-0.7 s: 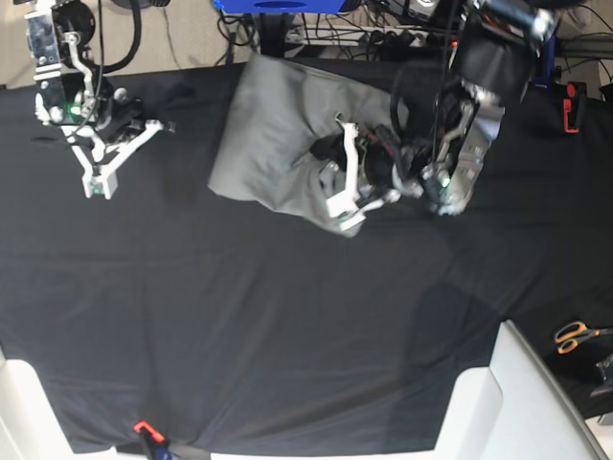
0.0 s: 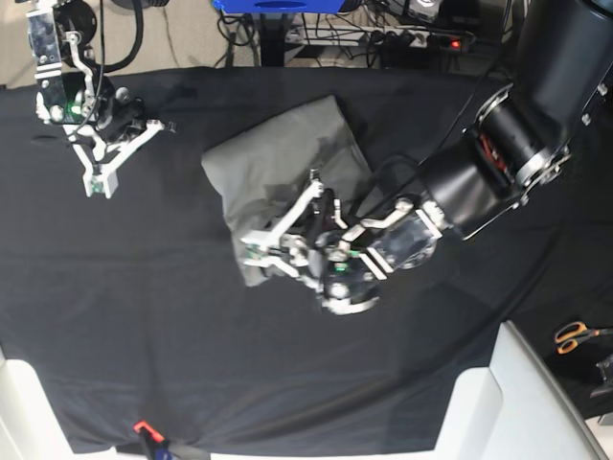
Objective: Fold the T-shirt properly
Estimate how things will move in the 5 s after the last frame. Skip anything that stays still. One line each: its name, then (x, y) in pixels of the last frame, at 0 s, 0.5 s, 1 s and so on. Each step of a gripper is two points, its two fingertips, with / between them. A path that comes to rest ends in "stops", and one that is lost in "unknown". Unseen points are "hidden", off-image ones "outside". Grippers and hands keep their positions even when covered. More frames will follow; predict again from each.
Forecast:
grey T-shirt: (290, 191) (283, 186) (275, 182) (271, 181) (271, 186) (272, 189) (273, 192) stops
robot's left gripper: (297, 216)/(297, 207) (268, 203)/(269, 194) (267, 208)/(270, 200) (262, 208)/(265, 199) (263, 211)/(265, 203) (255, 244)/(276, 195) (238, 321)/(252, 263) (270, 232)/(270, 231) (298, 138)/(298, 137) (313, 154)/(313, 154) (342, 137)/(342, 137)
robot's right gripper: (137, 151)/(137, 151) (119, 156)/(119, 156) (120, 156)/(119, 156) (119, 156)/(119, 156) (120, 156)/(119, 156) (120, 156)/(120, 156) (121, 149)/(121, 149) stops

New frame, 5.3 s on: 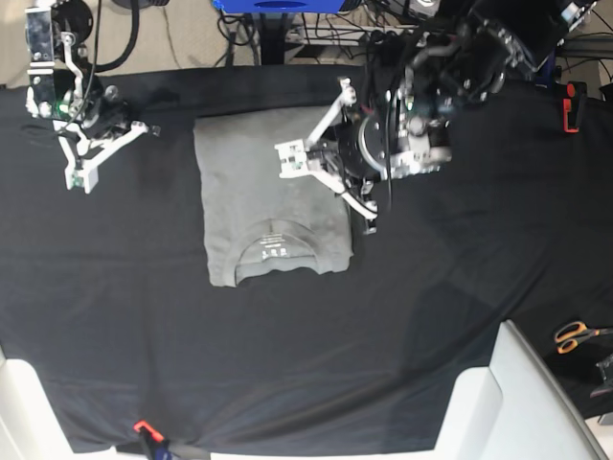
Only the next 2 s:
robot's left gripper: (320, 164)/(320, 163) (370, 49)/(370, 49) outside outside (384, 2)/(384, 2)
robot's right gripper: (121, 146)/(120, 146) (101, 96)/(100, 96) (116, 1)/(116, 1) outside outside

